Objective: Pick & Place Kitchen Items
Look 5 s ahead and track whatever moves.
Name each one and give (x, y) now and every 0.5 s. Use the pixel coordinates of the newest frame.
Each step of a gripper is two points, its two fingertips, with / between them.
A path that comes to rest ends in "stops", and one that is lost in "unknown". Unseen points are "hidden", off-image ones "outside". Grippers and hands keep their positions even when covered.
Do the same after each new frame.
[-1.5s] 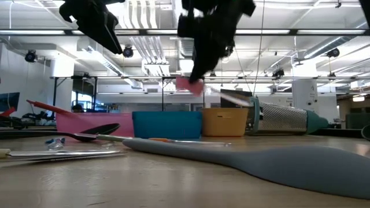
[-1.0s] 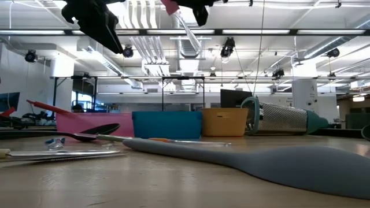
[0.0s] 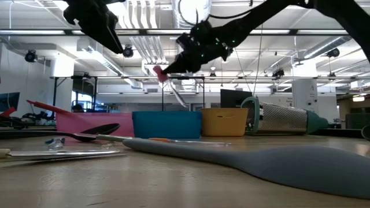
robot's left gripper: (122, 52)/(120, 52) (123, 51)/(121, 53) (121, 53)/(118, 54) (121, 53)/(118, 54) (121, 52)/(118, 54) (121, 52)/(119, 54) (119, 53)/(116, 56) (115, 57)/(111, 59) (104, 75)/(98, 77) (106, 94)/(96, 95) (107, 119)/(94, 121)
robot's right gripper: (161, 71)/(161, 71) (161, 99)/(161, 99) (163, 116)/(163, 116) (163, 115)/(162, 114) (158, 109)/(155, 108) (166, 74)/(165, 75) (201, 33)/(201, 34) outside outside (223, 21)/(223, 21) (255, 68)/(255, 68)

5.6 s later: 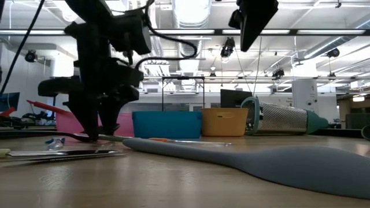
green-handled knife: (106, 138) (108, 133) (124, 110) (151, 74) (177, 38) (186, 38) (195, 38) (204, 39) (207, 34) (216, 46) (210, 80)
robot's left gripper: (110, 137)/(97, 140) (105, 141)/(102, 141) (112, 110)/(110, 111) (158, 49)/(157, 48) (183, 34)/(183, 34) (192, 33)/(193, 32) (202, 26)/(203, 25) (213, 20)/(214, 19) (203, 30)/(206, 29) (172, 22)/(176, 21) (159, 21)/(162, 20)
robot's right gripper: (244, 50)/(244, 50) (244, 43)/(243, 43) (244, 44)/(244, 44) (233, 41)/(233, 41) (214, 20)/(214, 20) (208, 13)/(211, 19) (205, 5)/(210, 15) (206, 9)/(209, 14) (208, 8)/(209, 9) (209, 33)/(209, 34) (201, 73)/(201, 74)

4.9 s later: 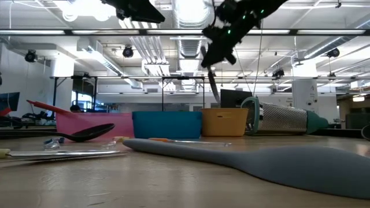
green-handled knife: (210, 74) (211, 100) (215, 109) (216, 113) hidden hidden hidden hidden hidden hidden hidden
robot's left gripper: (160, 21)/(163, 20) (157, 25)/(160, 24) (157, 24)/(160, 24) (157, 24)/(160, 24) (157, 24)/(160, 24) (157, 24)/(160, 24) (157, 24)/(160, 24) (156, 25)/(159, 24) (146, 39)/(147, 40) (132, 44)/(133, 45) (109, 51)/(109, 48)
robot's right gripper: (202, 65)/(202, 66) (202, 96)/(203, 96) (205, 107)/(206, 108) (205, 111)/(206, 111) (204, 111)/(206, 112) (202, 99)/(206, 102) (198, 77)/(200, 79) (177, 54)/(178, 56) (169, 12)/(169, 16) outside (216, 32)/(218, 35)

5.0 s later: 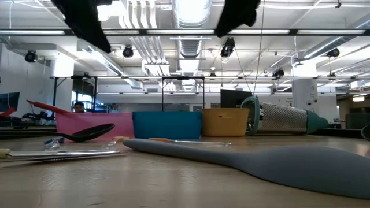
black slotted spoon: (47, 134) (47, 134) (47, 134) (47, 134) (47, 134) (53, 133) (79, 68) (100, 49) (97, 62) (89, 78) (82, 92)
robot's left gripper: (109, 51)/(109, 48) (49, 62)/(52, 56) (30, 92)/(33, 89) (23, 115)/(26, 113) (21, 137)/(24, 135) (21, 143)/(23, 142) (85, 78)/(85, 75) (114, 48)/(114, 49) (101, 67)/(101, 67) (95, 87)/(95, 88) (90, 102)/(89, 103)
robot's right gripper: (216, 32)/(218, 35) (235, 47)/(235, 48) (234, 42)/(234, 43) (232, 41)/(233, 43) (230, 40)/(231, 42) stops

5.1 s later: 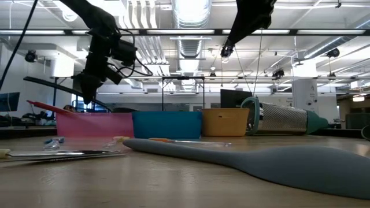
black slotted spoon: (81, 95) (78, 100) (76, 107) (74, 114) stops
robot's left gripper: (87, 102)/(86, 103) (86, 104)/(85, 105) (83, 116)/(82, 116) (81, 111)/(80, 114) (94, 91)/(95, 94) (112, 74)/(116, 75) (119, 68)/(123, 68) (128, 74)/(132, 73) (131, 72)/(134, 70) (125, 66)/(128, 61) (129, 50)/(129, 43)

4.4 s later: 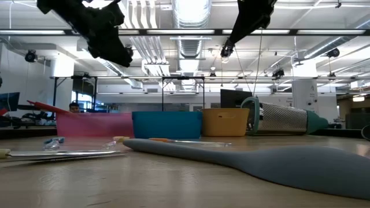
robot's left gripper: (128, 65)/(131, 61) (127, 55)/(127, 48) (131, 42)/(132, 35) (131, 44)/(130, 37) (133, 67)/(134, 62) (135, 71)/(137, 67) stops
robot's right gripper: (231, 41)/(232, 42) (232, 40)/(233, 43) (231, 39)/(233, 43) (231, 39)/(233, 42) (234, 29)/(234, 32) (239, 26)/(239, 27) (239, 23)/(238, 26) (239, 21)/(238, 26) (237, 19)/(236, 26) stops

